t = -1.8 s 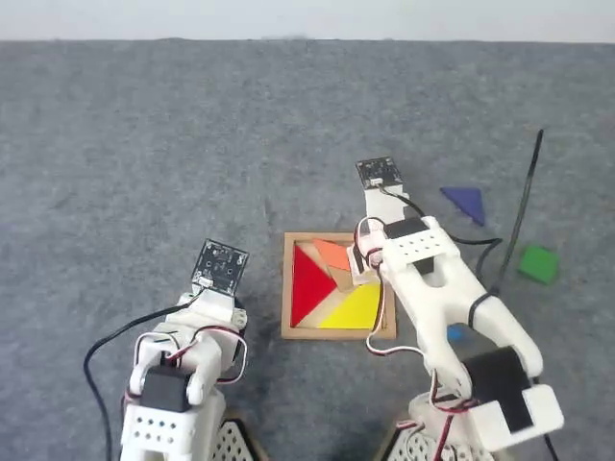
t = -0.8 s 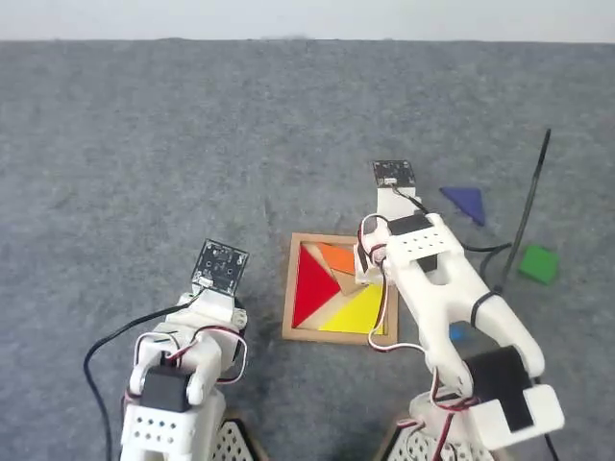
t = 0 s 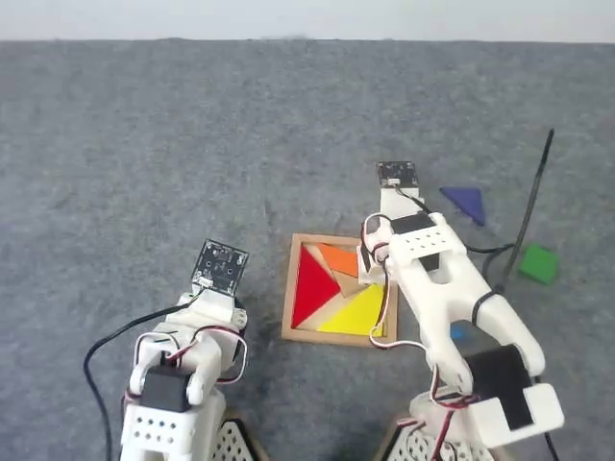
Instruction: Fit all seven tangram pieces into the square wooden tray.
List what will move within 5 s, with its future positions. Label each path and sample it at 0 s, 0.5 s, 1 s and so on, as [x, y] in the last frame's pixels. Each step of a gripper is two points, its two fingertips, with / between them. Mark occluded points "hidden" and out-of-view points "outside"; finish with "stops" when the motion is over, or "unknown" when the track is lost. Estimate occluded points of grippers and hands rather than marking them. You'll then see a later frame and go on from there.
square wooden tray: [343, 290] [341, 292] [341, 293] [341, 293] [341, 293] [340, 295] [339, 298] [337, 301] stops
orange parallelogram: [343, 262] [343, 263] [343, 263] [343, 263] [341, 263] [338, 265] [336, 268] stops
small tan triangle: [348, 282] [348, 284] [348, 284] [348, 284] [347, 285] [345, 287] [345, 289] stops
large yellow triangle: [360, 314] [358, 316] [357, 316] [357, 316] [357, 316] [355, 319] [351, 322] [348, 325] stops
right gripper: [376, 271]/[385, 270] [377, 259]/[386, 258] [367, 269]/[376, 267] [376, 272]/[385, 271] [372, 271]/[381, 270] [368, 274]/[378, 274] [367, 279]/[377, 278] [365, 281]/[375, 280] [363, 283]/[373, 281] [366, 281]/[375, 280] [368, 279]/[378, 279]

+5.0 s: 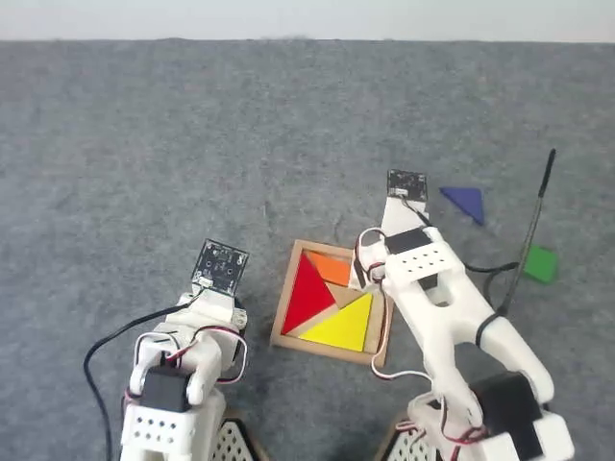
right gripper: [368, 279]/[378, 279] [368, 278]/[377, 279] [367, 277]/[377, 278] [356, 286]/[365, 286] [371, 270]/[381, 271] [363, 296]/[373, 296] [359, 293]/[369, 293] [356, 290]/[365, 290] [360, 287]/[370, 288] [358, 289]/[368, 289] [368, 295]/[377, 293]

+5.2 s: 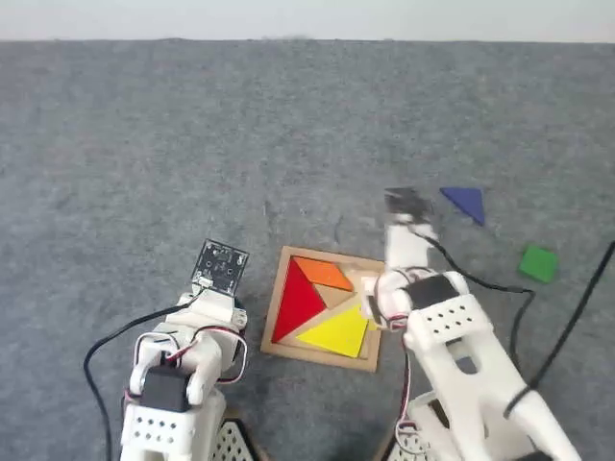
square wooden tray: [325, 309] [325, 309] [332, 301] [341, 268] [338, 238] [340, 243] [340, 243] [340, 243] [340, 243] [343, 243] [346, 244]
large red triangle: [297, 302] [297, 302] [304, 297] [313, 268] [310, 239] [312, 242] stops
orange parallelogram: [323, 274] [323, 274] [326, 267] [329, 235] [328, 207] [332, 212] stops
small tan triangle: [332, 295] [332, 295] [337, 287] [343, 254] [341, 226] [343, 231] stops
large yellow triangle: [341, 331] [341, 331] [350, 321] [361, 285] [357, 258] [357, 262] [357, 262] [357, 262] [357, 262] [359, 263] [362, 265]
right gripper: [381, 298]/[391, 297] [377, 291]/[386, 290] [381, 277]/[391, 276] [388, 239]/[398, 238] [375, 211]/[384, 210] [361, 221]/[371, 220] [363, 228]/[372, 228] [361, 232]/[371, 233] [358, 235]/[368, 235] [362, 238]/[371, 238] [367, 241]/[377, 242]

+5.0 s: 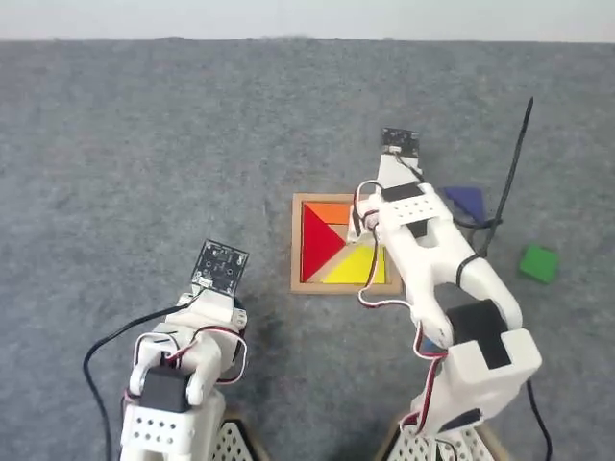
square wooden tray: [346, 244] [338, 250] [318, 261] stops
large red triangle: [317, 243] [308, 248] [286, 262] stops
orange parallelogram: [336, 213] [326, 219] [302, 230] stops
small tan triangle: [347, 232] [338, 237] [316, 247] hidden hidden hidden [319, 247] [319, 247] [319, 247] hidden hidden
large yellow triangle: [362, 265] [345, 271] [317, 282] [315, 282] [316, 283] [316, 283] [318, 285] [323, 289] [323, 289] [319, 294] [331, 289]
right gripper: [367, 241]/[377, 242] [358, 239]/[368, 239] [332, 240]/[341, 238] [324, 242]/[334, 239] [324, 248]/[333, 245] [333, 250]/[343, 248] [335, 247]/[345, 245] [329, 244]/[339, 242] [342, 280]/[351, 277] [331, 305]/[341, 300] [351, 294]/[361, 291]

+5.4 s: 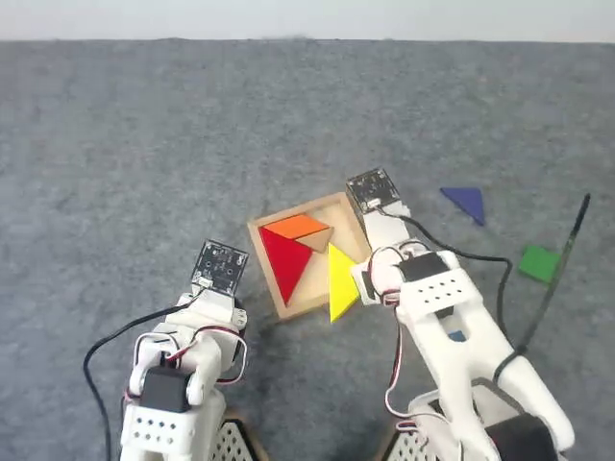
square wooden tray: [316, 255] [316, 255] [316, 255] [316, 255] [316, 255] [316, 255] [316, 255] [319, 255] [328, 259] stops
orange parallelogram: [296, 227] [296, 227] [296, 227] [296, 227] [296, 227] [296, 227] [296, 227] [300, 227] [310, 230] stops
small tan triangle: [317, 239] [317, 239] [317, 239] [317, 239] [317, 239] [317, 239] [317, 239] [321, 239] [330, 244] stops
large yellow triangle: [344, 282] [344, 282] [347, 286] [365, 305] [387, 317] [387, 317] [387, 317] [387, 317] [387, 317] [387, 317] [389, 310]
right gripper: [375, 279]/[384, 277] [358, 285]/[368, 282] [324, 308]/[333, 302] [348, 301]/[357, 297] [389, 299]/[399, 296] [379, 266]/[388, 264] [356, 267]/[365, 264] [371, 268]/[381, 266] [381, 256]/[390, 255] [389, 310]/[399, 309] [382, 300]/[392, 299]

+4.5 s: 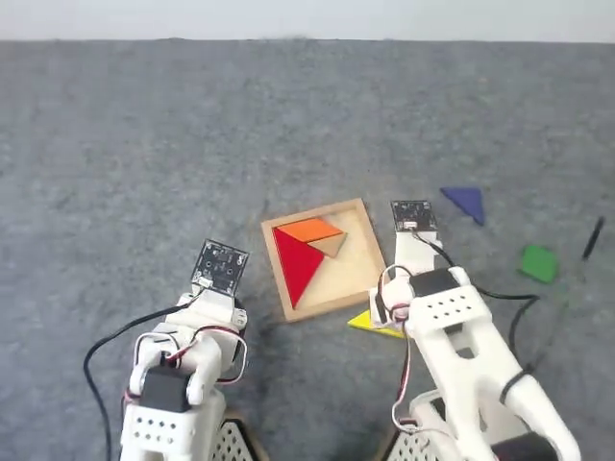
large yellow triangle: [387, 317] [389, 310] [386, 308] [387, 309] [401, 302] [432, 285] [444, 279] [444, 273] [436, 260] [434, 257] [434, 255]
right gripper: [389, 310]/[399, 309] [382, 300]/[392, 299] [371, 298]/[381, 297] [374, 305]/[383, 304] [393, 309]/[403, 307] [432, 282]/[442, 281] [443, 273]/[452, 273] [433, 268]/[445, 270] [425, 257]/[436, 259] [425, 253]/[434, 257] [420, 252]/[428, 258]

